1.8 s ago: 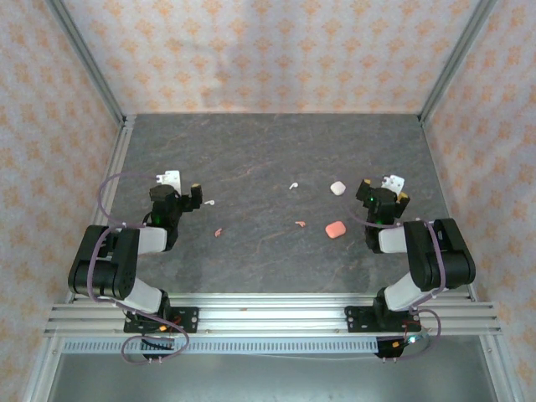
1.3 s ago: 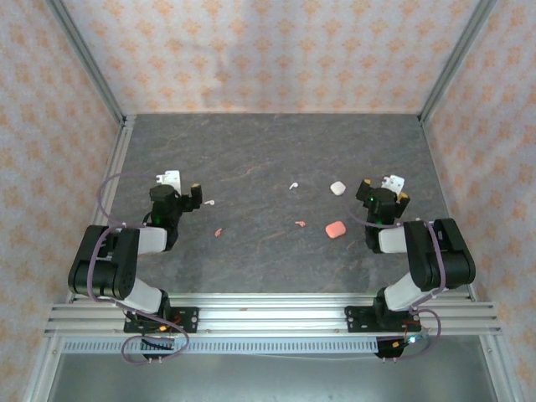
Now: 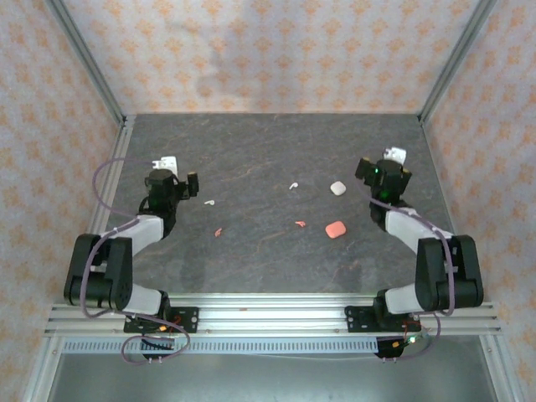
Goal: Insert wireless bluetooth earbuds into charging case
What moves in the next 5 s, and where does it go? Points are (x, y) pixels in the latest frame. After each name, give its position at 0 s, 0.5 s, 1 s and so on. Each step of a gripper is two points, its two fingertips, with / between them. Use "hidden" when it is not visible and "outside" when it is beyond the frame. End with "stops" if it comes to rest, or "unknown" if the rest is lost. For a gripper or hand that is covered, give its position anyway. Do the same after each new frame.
white charging case: (338, 188) (338, 188) (338, 188) (334, 191) (331, 193) (286, 208) (272, 221) (271, 223) (271, 223) hidden hidden
robot's left gripper: (160, 174)/(190, 173) (162, 173)/(193, 169) (183, 190)/(212, 188) (187, 193)/(216, 191) (191, 197)/(217, 196) (196, 202)/(220, 201) (190, 213)/(215, 213) (206, 202)/(228, 218) (256, 210)/(259, 237) (271, 206)/(270, 230) (274, 213)/(272, 230)
robot's right gripper: (367, 163)/(398, 168) (346, 181)/(372, 191) (330, 188)/(352, 196) (329, 186)/(345, 191) (326, 192)/(338, 193) (279, 206)/(288, 199) (265, 229)/(275, 218) (273, 217)/(286, 208) (303, 226)/(320, 226) (319, 228)/(337, 231) (320, 226)/(337, 231)

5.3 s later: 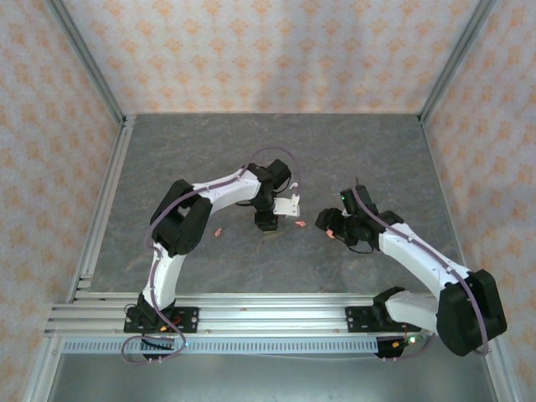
white charging case: hidden hidden hidden hidden hidden hidden hidden (281, 194) (276, 190) (271, 187) (268, 184)
robot's left gripper: (274, 217)/(273, 227) (277, 205)/(278, 217) (281, 202)/(283, 214) (280, 205)/(282, 216) (280, 207)/(283, 218) (279, 203)/(282, 213) (269, 183)/(283, 208) (250, 167)/(270, 185) (257, 181)/(266, 194) (264, 184)/(268, 192) (267, 185)/(268, 188)
robot's right gripper: (318, 226)/(334, 232) (306, 218)/(317, 226) (280, 207)/(290, 211) (275, 208)/(284, 211) (274, 211)/(282, 213) (275, 207)/(278, 207) (276, 202)/(278, 202) (279, 188)/(281, 187) (272, 182)/(273, 181) (267, 177)/(267, 175) (265, 177)/(266, 175)

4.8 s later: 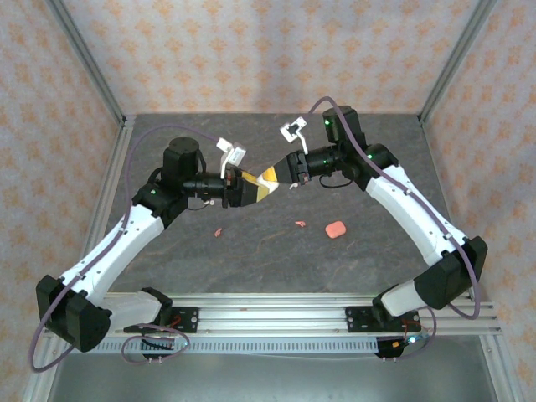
white charging case: (268, 184) (268, 183) (267, 185) (265, 186) (261, 183) (259, 180) (258, 178) stops
robot's left gripper: (266, 184)/(269, 190) (267, 185)/(268, 187) (266, 182)/(268, 185) (265, 181)/(266, 183) (260, 180)/(261, 182) (257, 179)/(259, 180) (254, 175)/(257, 178) stops
robot's right gripper: (266, 177)/(266, 176) (265, 177)/(266, 175) (264, 180)/(264, 178) (262, 180)/(264, 178) (261, 180)/(263, 179) (260, 176)/(261, 175) (259, 172)/(259, 172) (261, 173)/(261, 173) (270, 163)/(273, 166) (261, 172)/(264, 174) (256, 172)/(256, 172)

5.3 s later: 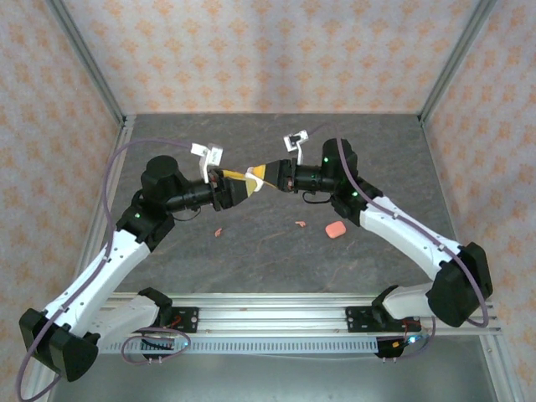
white charging case: (254, 179) (260, 187) (264, 193) (256, 193) (248, 193) (235, 198) (213, 212) (196, 224) (192, 228) stops
robot's left gripper: (248, 176)/(256, 182) (242, 180)/(251, 194) (258, 186)/(262, 201) (263, 192)/(265, 199) (259, 196)/(260, 197) (234, 203)/(235, 204) (209, 218)/(211, 220) (193, 230)/(195, 232) (190, 234)/(192, 236) stops
robot's right gripper: (255, 176)/(256, 176) (266, 182)/(267, 181) (264, 186)/(265, 184) (263, 185)/(264, 183) (260, 185)/(264, 177) (268, 171)/(279, 169) (233, 191)/(242, 191) (201, 195)/(211, 193) (208, 200)/(218, 198) (212, 202)/(218, 201) (232, 211)/(234, 210)

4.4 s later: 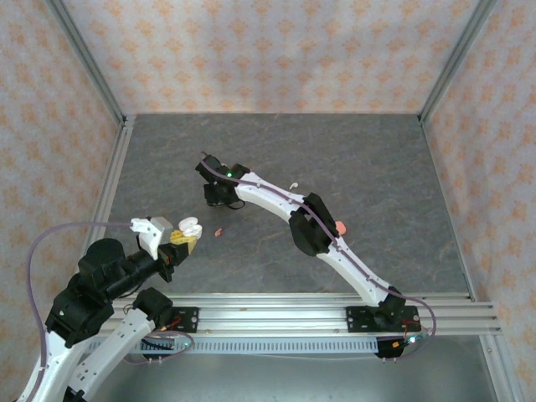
white charging case: (191, 229) (191, 229) (201, 229) (202, 229) (205, 230) (205, 231) (205, 232) (207, 233) (210, 232) stops
white earbud: hidden hidden (261, 231) (260, 234) (260, 234) (258, 234) (256, 234) (260, 229) (270, 234) (275, 239) (276, 239)
robot's left gripper: (188, 235)/(190, 237) (189, 235)/(191, 237) (200, 234)/(201, 236) (200, 233)/(202, 235) (204, 235)/(205, 236) (204, 235)/(206, 237) (203, 236)/(205, 237) (206, 238)/(207, 239) (208, 237)/(210, 238) stops
robot's right gripper: (212, 202)/(219, 200) (226, 208)/(228, 208) (258, 231)/(262, 227) (258, 223)/(270, 221) (259, 230)/(269, 233) (258, 233)/(265, 235) (257, 234)/(262, 234) (263, 227)/(265, 227) (276, 229)/(278, 228) (272, 237)/(279, 233) (273, 237)/(284, 235)

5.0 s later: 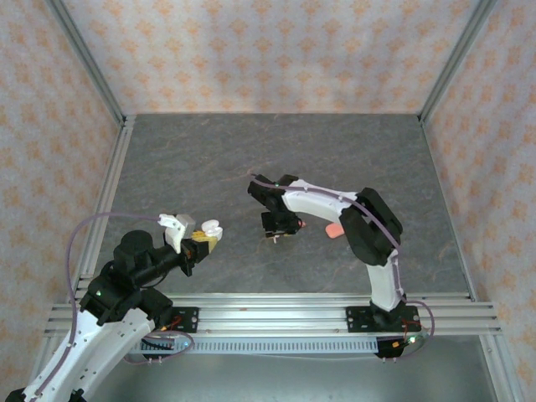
white charging case: (212, 232) (212, 232) (212, 231) (214, 229) (217, 222) (228, 210) (244, 198) (256, 189) stops
robot's left gripper: (210, 236)/(212, 237) (211, 236)/(212, 237) (211, 236)/(212, 237) (213, 234)/(214, 236) (216, 229)/(217, 230) (225, 215)/(226, 217) (245, 199)/(247, 201) (258, 192)/(259, 194) stops
robot's right gripper: (273, 237)/(283, 235) (271, 235)/(281, 234) (273, 238)/(281, 237) (276, 237)/(279, 237) (277, 218)/(279, 218) (274, 194)/(276, 194) (264, 182)/(266, 181) (257, 183)/(259, 182) (261, 182)/(262, 181) (262, 184)/(263, 183) (262, 186)/(264, 185)

